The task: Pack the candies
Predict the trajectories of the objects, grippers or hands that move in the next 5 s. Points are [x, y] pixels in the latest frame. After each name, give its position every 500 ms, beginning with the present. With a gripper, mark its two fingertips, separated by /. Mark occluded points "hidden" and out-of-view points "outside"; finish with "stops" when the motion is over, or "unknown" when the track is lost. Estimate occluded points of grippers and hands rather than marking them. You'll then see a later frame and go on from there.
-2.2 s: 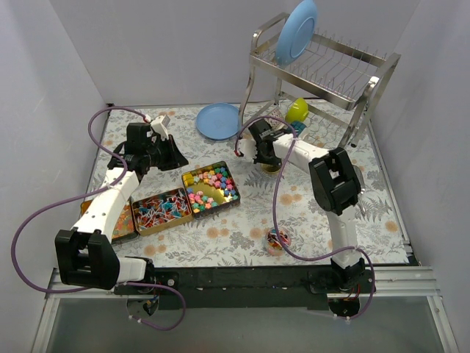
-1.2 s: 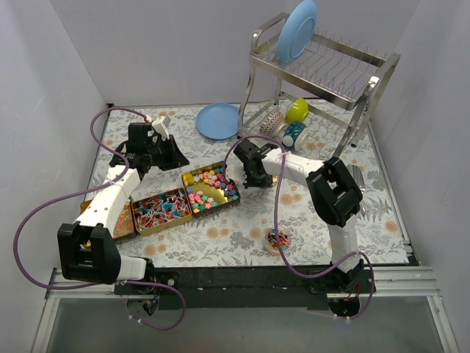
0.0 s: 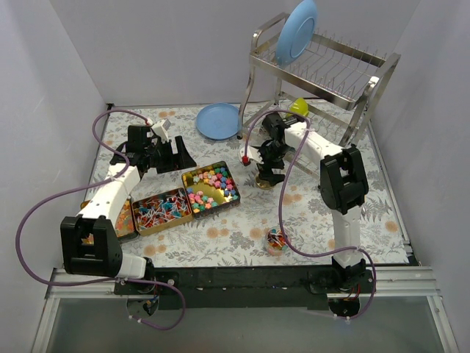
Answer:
round gold lid: [266, 181] [266, 181] [266, 181] [266, 181] [267, 181] [274, 213] [279, 238] stops
robot's left gripper: [180, 167]/[196, 164] [179, 169]/[195, 165] [178, 169]/[194, 165] [178, 170]/[194, 166] [181, 171]/[196, 167] [187, 173]/[204, 169] [187, 176]/[204, 171] [186, 177]/[203, 172] [215, 192]/[228, 200] [242, 227]/[249, 249] [260, 230]/[267, 254]
robot's right gripper: [271, 186]/[264, 167] [272, 190]/[264, 171] [271, 189]/[263, 171] [270, 189]/[261, 170] [270, 191]/[263, 175] [276, 227]/[264, 206] [282, 246]/[269, 225] [286, 251]/[273, 229] [286, 252]/[275, 228] [293, 255]/[286, 228] [291, 222]/[297, 202]

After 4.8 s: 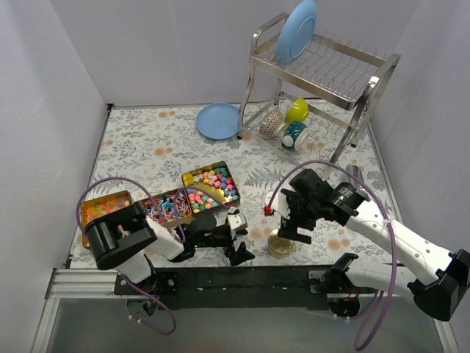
robot's left gripper: [249, 233]/[256, 256] [268, 234]/[273, 260] [278, 233]/[283, 258] [276, 235]/[281, 258] stops
robot's right gripper: [292, 238]/[293, 211] [288, 226]/[294, 205] [297, 239]/[293, 215] [282, 237]/[280, 233] [276, 245]/[273, 238] [285, 245]/[274, 218] [289, 249]/[276, 225] [292, 252]/[280, 228] [301, 255]/[292, 230] [290, 250]/[280, 226] [291, 251]/[280, 227]

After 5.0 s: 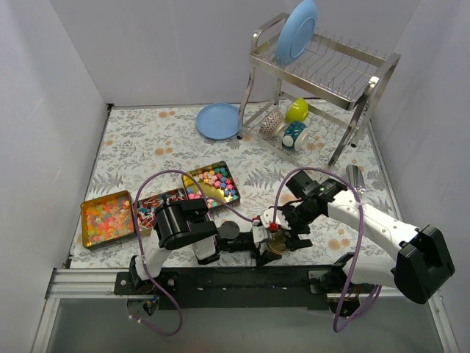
round gold lid: [278, 241] [278, 241] [278, 240] [278, 239] [278, 237] [276, 235] [276, 236] [275, 237] [272, 236] [268, 235] [266, 230]
clear jar of candies: [277, 246] [278, 244] [278, 244] [277, 243] [277, 242] [275, 240] [275, 240] [275, 240] [272, 240] [267, 240] [265, 233]
robot's left gripper: [275, 235]/[279, 257] [275, 235]/[279, 257] [275, 235]/[279, 257] [274, 234]/[279, 256] [274, 232]/[278, 254] [273, 232]/[278, 254] [273, 232]/[278, 254] [273, 232]/[277, 254] [269, 230]/[274, 255] [256, 230]/[263, 254] [234, 180]/[251, 201]
robot's right gripper: [290, 250]/[279, 227] [306, 262]/[296, 239] [287, 243]/[278, 219] [287, 248]/[276, 226] [301, 260]/[290, 239] [288, 244]/[278, 220] [284, 245]/[272, 223] [281, 247]/[273, 225] [278, 246]/[274, 221] [276, 233]/[277, 208] [280, 197]/[297, 178]

